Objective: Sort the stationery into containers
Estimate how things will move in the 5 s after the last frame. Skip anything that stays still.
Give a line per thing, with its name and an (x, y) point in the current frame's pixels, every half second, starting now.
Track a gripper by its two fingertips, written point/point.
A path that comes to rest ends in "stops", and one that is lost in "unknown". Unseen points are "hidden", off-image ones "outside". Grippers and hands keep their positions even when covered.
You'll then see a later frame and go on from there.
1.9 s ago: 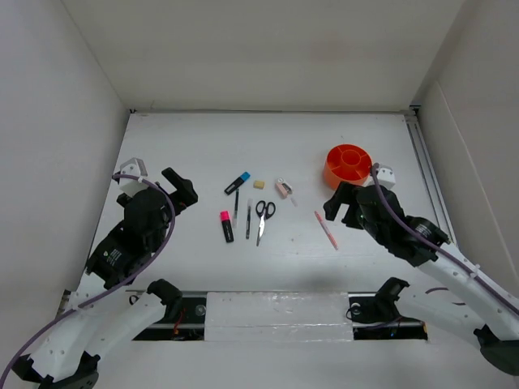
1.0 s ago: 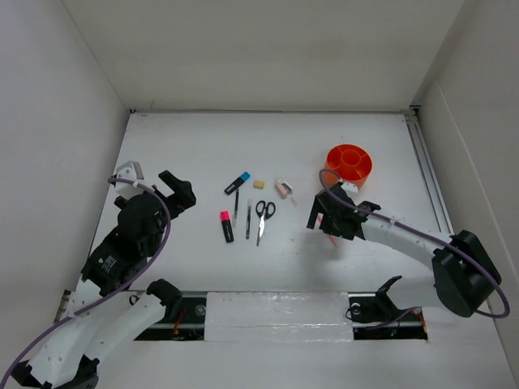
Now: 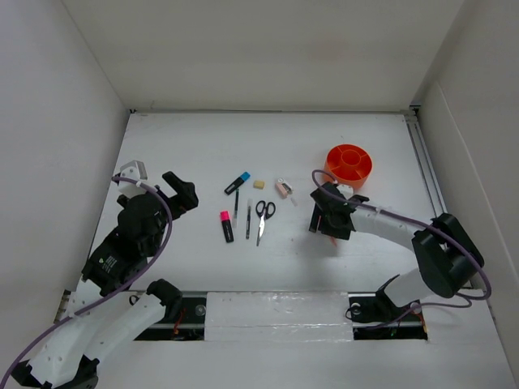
red pen: (326, 230) (319, 228) (313, 226) (335, 221) (373, 220) (375, 227) (375, 229) (375, 229) (376, 231) stops
robot's left gripper: (162, 196)/(192, 183) (161, 196)/(191, 184) (162, 196)/(192, 185) (245, 192)/(276, 187) (294, 195)/(322, 187) (294, 199)/(318, 189) (285, 201)/(306, 192) (286, 203)/(301, 196) (286, 202)/(299, 196) (286, 202)/(298, 197) (286, 202)/(295, 199)
robot's right gripper: (314, 231)/(334, 236) (316, 235)/(320, 236) (313, 240)/(313, 240) (334, 220)/(334, 220) (371, 224)/(371, 224) (373, 230)/(373, 230) (372, 232)/(372, 232) (373, 233)/(373, 233) stops

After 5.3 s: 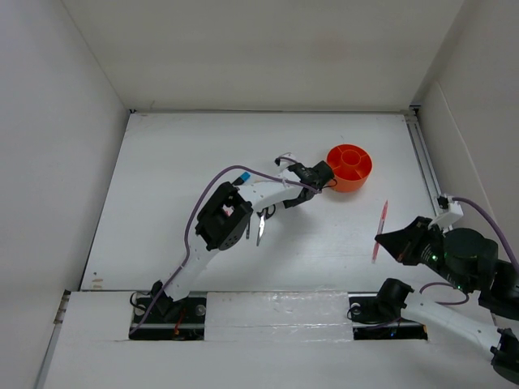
red pen: (380, 232) (381, 232) (381, 232) (361, 233) (314, 230) (260, 225) (251, 227) (250, 225) (251, 222) (252, 219) (252, 217)
robot's left gripper: (287, 202)/(293, 199) (290, 201)/(293, 200) (298, 198)/(298, 198) (302, 200)/(303, 200) (248, 157)/(249, 157) (239, 177)/(239, 177) (237, 174)/(238, 174) (238, 175)/(239, 174) stops
robot's right gripper: (378, 235)/(378, 235) (379, 235)/(379, 235) (379, 235)/(379, 235) (366, 236)/(366, 236) (298, 233)/(298, 233) (259, 231)/(259, 231) (250, 234)/(250, 234) (249, 230)/(249, 230) (249, 227)/(249, 227) stops

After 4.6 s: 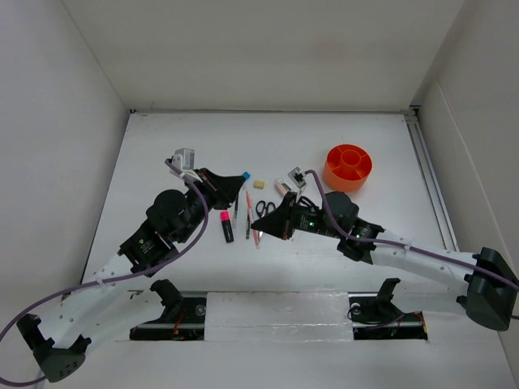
red pen: (252, 218) (252, 217) (253, 217) (256, 217) (259, 217) (263, 216) (265, 212) (265, 206) (269, 176) (276, 171) (290, 164)
clear pen cap: (245, 184) (247, 185) (249, 188) (252, 191) (255, 192) (257, 191) (258, 189) (260, 181) (268, 148) (277, 143) (291, 139)
robot's left gripper: (241, 176)/(242, 176) (243, 176)/(244, 176) (246, 181)/(247, 181) (250, 183)/(251, 183) (254, 184)/(254, 184) (255, 185)/(256, 185) (255, 181)/(256, 181) (255, 181)/(256, 181) (261, 200)/(262, 200) (254, 200)/(257, 201) (215, 198)/(245, 193)
robot's right gripper: (251, 225)/(251, 225) (251, 224)/(251, 224) (252, 222)/(252, 222) (254, 221)/(254, 221) (259, 221)/(259, 221) (262, 219)/(262, 219) (265, 214)/(265, 214) (265, 214)/(265, 214) (267, 182)/(267, 182) (274, 176)/(274, 176) (289, 169)/(289, 169)

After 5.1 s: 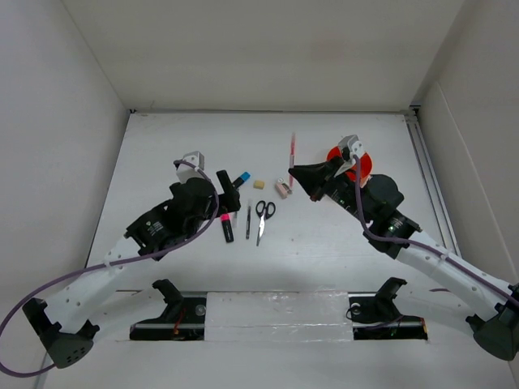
red pen: (292, 162) (305, 157) (334, 136) (357, 127) (360, 126) (361, 129) (361, 133) (359, 137) (360, 138) (360, 139) (356, 142)
clear pen cap: (294, 137) (307, 133) (342, 114) (365, 107) (368, 106) (369, 109) (368, 113) (365, 118) (367, 120) (367, 121) (363, 124)
robot's left gripper: (206, 199)/(237, 193) (186, 201)/(219, 192) (187, 201)/(219, 192) (192, 201)/(224, 194) stops
robot's right gripper: (290, 167)/(290, 167) (292, 169)/(292, 169) (327, 140)/(327, 140) (356, 128)/(356, 128) (357, 129)/(357, 129) (357, 134)/(357, 134) (357, 138)/(357, 138) (356, 142)/(356, 142) (358, 143)/(358, 143) (359, 144)/(359, 144) (353, 150)/(353, 150)

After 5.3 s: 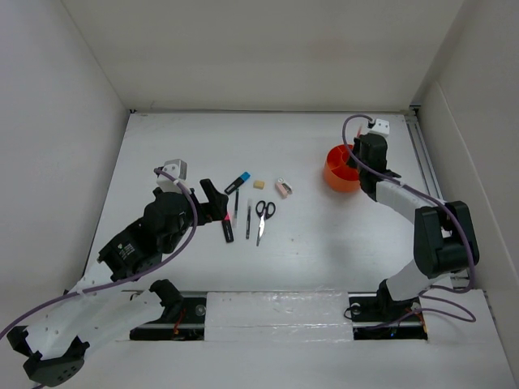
clear pen cap: (361, 126) hidden hidden hidden hidden (359, 140) stops
robot's left gripper: (195, 199)/(226, 196) (195, 199)/(226, 196) (195, 199)/(226, 196) (194, 199)/(225, 195) (182, 201)/(214, 193) (161, 206)/(189, 191) (164, 205)/(193, 192) (164, 205)/(192, 192) (164, 205)/(192, 192) (162, 206)/(189, 193) (160, 206)/(187, 193)
robot's right gripper: (353, 152)/(353, 152) (353, 152)/(356, 152) (349, 151)/(356, 153) (339, 144)/(363, 150) (300, 149)/(328, 154) (245, 191)/(256, 190) (240, 201)/(250, 200) (242, 203)/(253, 203) (246, 203)/(255, 203) (247, 205)/(253, 205) (250, 205)/(251, 205)

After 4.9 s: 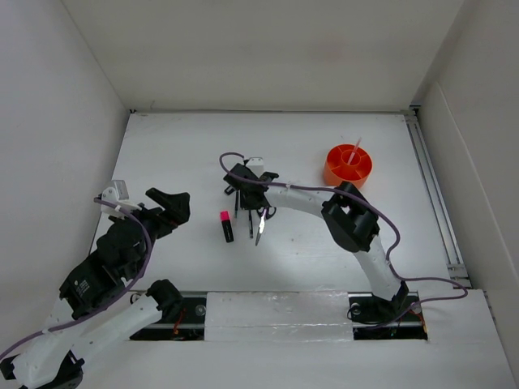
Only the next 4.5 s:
black pen with clear cap: (251, 218) (252, 197) (325, 140) (356, 125) (355, 127) (354, 134) (354, 135) (353, 139) (350, 141) (349, 149)
robot's left gripper: (160, 206)/(187, 193) (160, 206)/(187, 193) (162, 205)/(189, 192) (166, 203)/(194, 192) (169, 202)/(198, 192) stops
robot's right gripper: (251, 205)/(251, 205) (251, 180)/(252, 180) (334, 117)/(335, 117) (365, 104)/(365, 104) (358, 114)/(358, 114) (358, 122)/(359, 122) (360, 122)/(360, 122) (357, 128)/(358, 128) (353, 131)/(354, 131) (349, 137)/(355, 137)

